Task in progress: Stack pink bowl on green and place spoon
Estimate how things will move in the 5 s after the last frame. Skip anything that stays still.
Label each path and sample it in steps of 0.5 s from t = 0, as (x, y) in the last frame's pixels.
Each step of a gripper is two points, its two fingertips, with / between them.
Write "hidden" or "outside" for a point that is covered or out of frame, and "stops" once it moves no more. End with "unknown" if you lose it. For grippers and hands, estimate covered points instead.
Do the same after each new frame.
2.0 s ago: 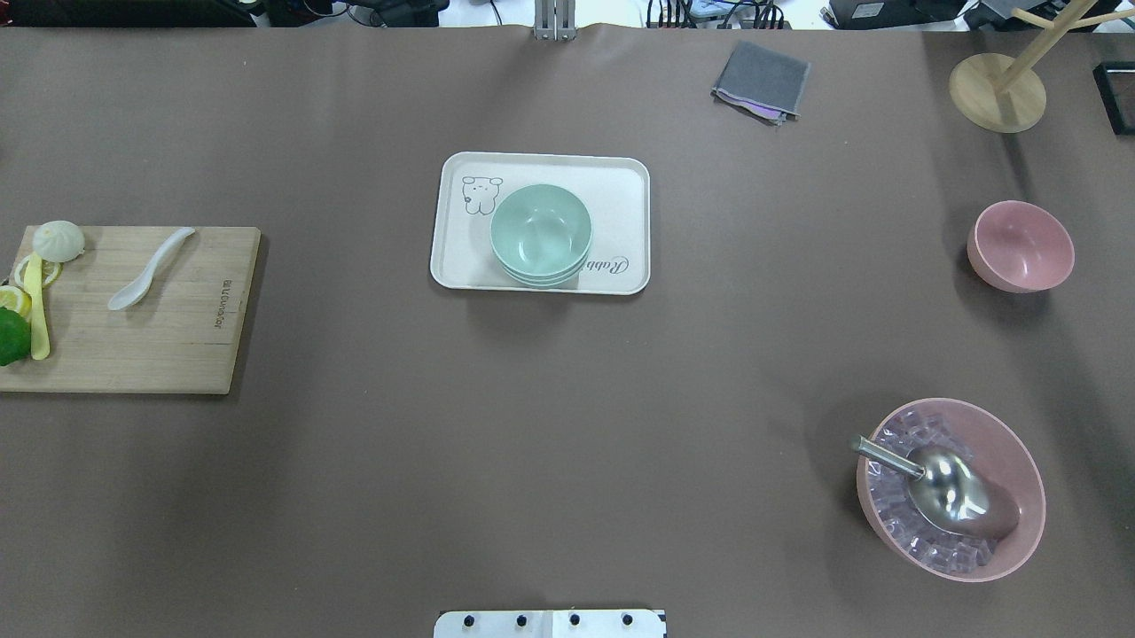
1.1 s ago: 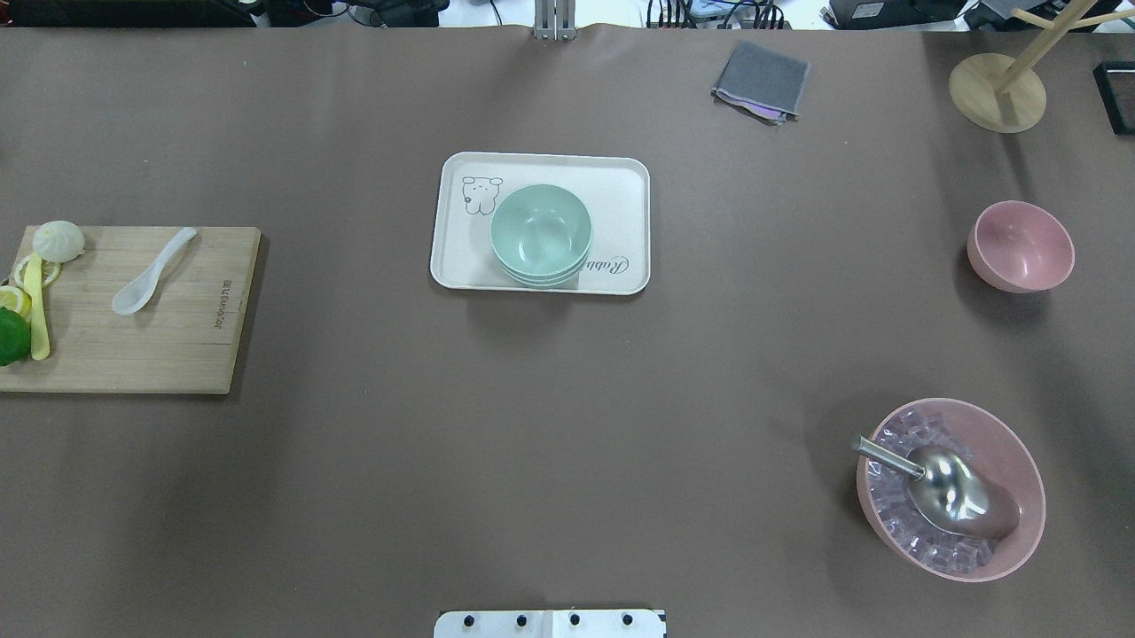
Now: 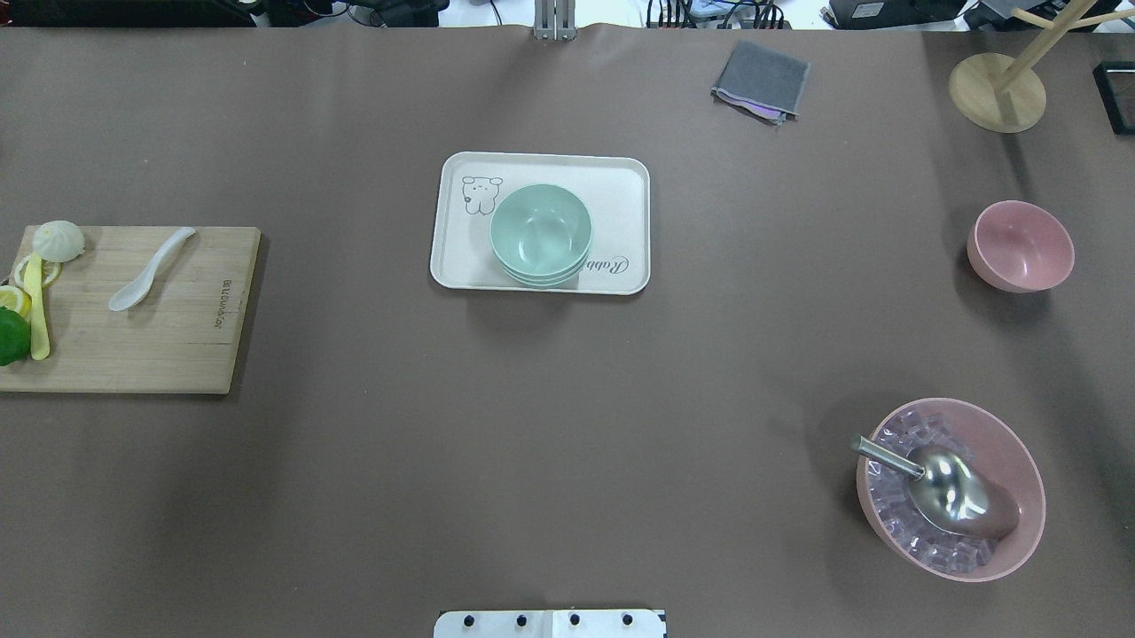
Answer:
small pink bowl: (1021, 246) (1021, 246) (1021, 246) (1021, 250) (1019, 256) (970, 213) (849, 180) (687, 179) (583, 226) (553, 218) (544, 219)
robot's left gripper: outside outside outside outside outside outside outside/(31, 233) (74, 215)/(112, 242) (102, 217)/(138, 244) stops
robot's right gripper: outside outside (1089, 243)/outside (1044, 253)/(1100, 254) (1048, 268)/(1070, 269) (1026, 234)/(1030, 235) (903, 168)/(907, 169) (735, 201)/(739, 203) (633, 252)/(636, 254) (599, 242)/(602, 243) (590, 241)/(593, 243)

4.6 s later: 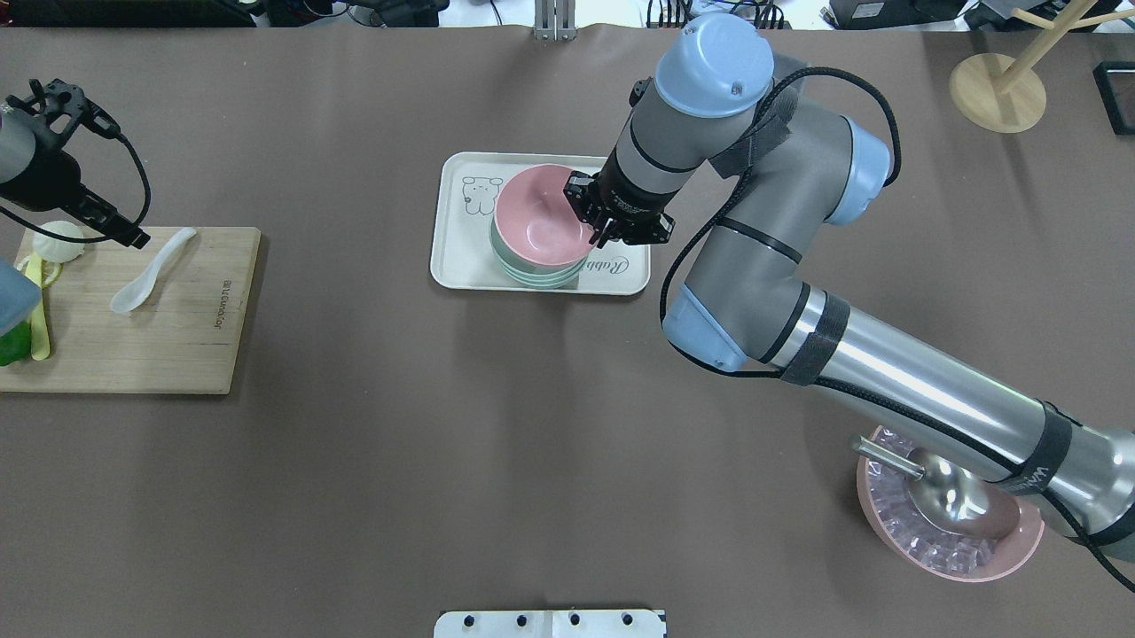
white soup spoon: (149, 273) (149, 273) (149, 273) (149, 273) (149, 273) (161, 266) (253, 248) (404, 225) (492, 216) (526, 232) (522, 227)
robot's left gripper: (108, 215)/(144, 242) (109, 215)/(145, 241) (110, 217)/(146, 243) (142, 236)/(177, 261) (151, 249)/(183, 272) (174, 256)/(182, 261) (245, 219)/(249, 220) (422, 201)/(427, 202) (508, 167)/(513, 167) (538, 200)/(543, 200) (511, 181)/(551, 181)
robot's right gripper: (596, 240)/(599, 242) (587, 241)/(591, 242) (581, 243)/(585, 244) (569, 222)/(608, 243) (686, 147)/(751, 190) (736, 136)/(800, 181) (816, 141)/(879, 182) (975, 173)/(1037, 197) (1033, 196)/(1096, 210) (1040, 200)/(1103, 213) (1049, 202)/(1111, 214)

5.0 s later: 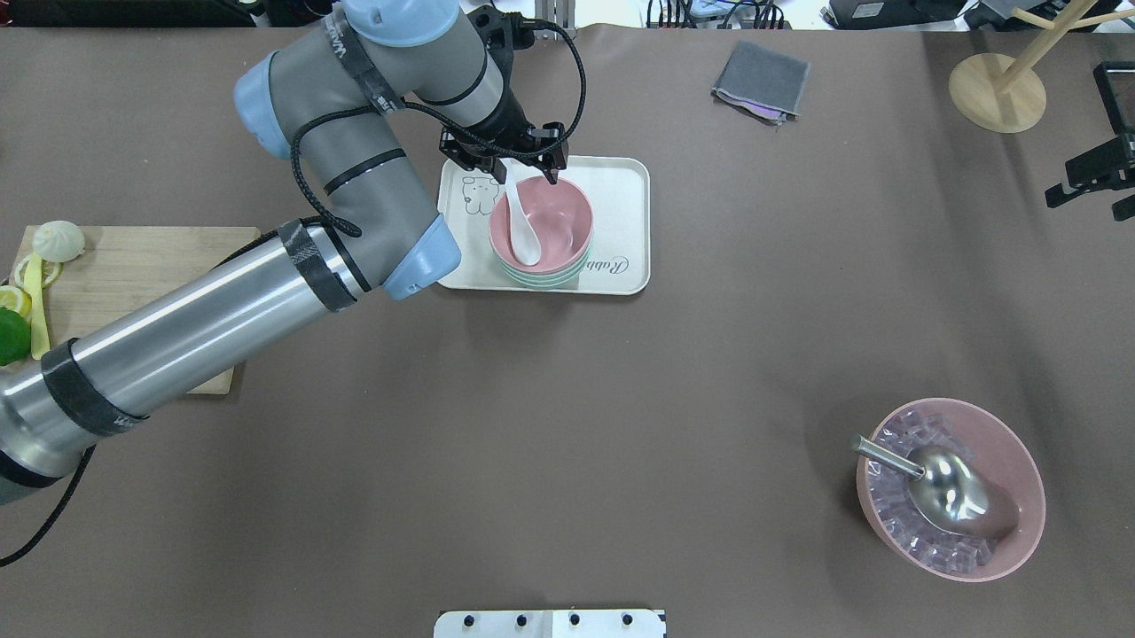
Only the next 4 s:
robot's left gripper: (508, 177)/(551, 178) (484, 156)/(549, 154) (269, 140)/(334, 157) outside/(17, 192) outside outside outside outside outside
robot's right gripper: (1050, 202)/(1112, 213) (1056, 197)/(1118, 209) (1105, 194)/outside outside outside outside outside outside outside

